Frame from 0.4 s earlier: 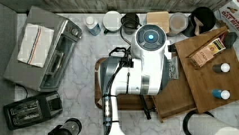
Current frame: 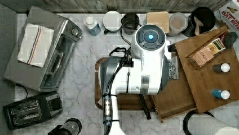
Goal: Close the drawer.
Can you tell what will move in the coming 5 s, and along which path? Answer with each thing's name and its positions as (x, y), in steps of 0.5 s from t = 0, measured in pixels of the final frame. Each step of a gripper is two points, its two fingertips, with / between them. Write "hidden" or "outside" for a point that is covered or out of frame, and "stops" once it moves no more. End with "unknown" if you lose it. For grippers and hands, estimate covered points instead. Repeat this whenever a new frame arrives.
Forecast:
wooden drawer with black handle: (173, 82) (173, 82) (173, 82) (173, 82) (173, 82) (173, 82) (173, 82) (173, 82) (173, 82) (175, 81) (180, 79)
bag of chips: (162, 69) (162, 69) (162, 69) (162, 69) (162, 69) (162, 69) (162, 69) (162, 69) (162, 69) (164, 69) (170, 67)
gripper: (141, 63)/(138, 61) (138, 64)/(135, 63) (120, 68)/(116, 67) (103, 77)/(100, 78) (119, 89)/(116, 90) (135, 84)/(132, 85) (131, 93)/(128, 94) (128, 95)/(125, 96) (133, 92)/(131, 93) (139, 92)/(136, 94) (145, 90)/(143, 91)

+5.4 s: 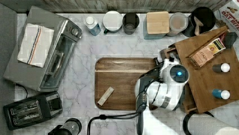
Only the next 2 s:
wooden drawer with black handle: (196, 73) (200, 72) (203, 70) stops
gripper: (160, 81)/(158, 83) (173, 77)/(170, 78) (175, 76)/(172, 78) (188, 70)/(185, 71) (193, 69)/(190, 70)

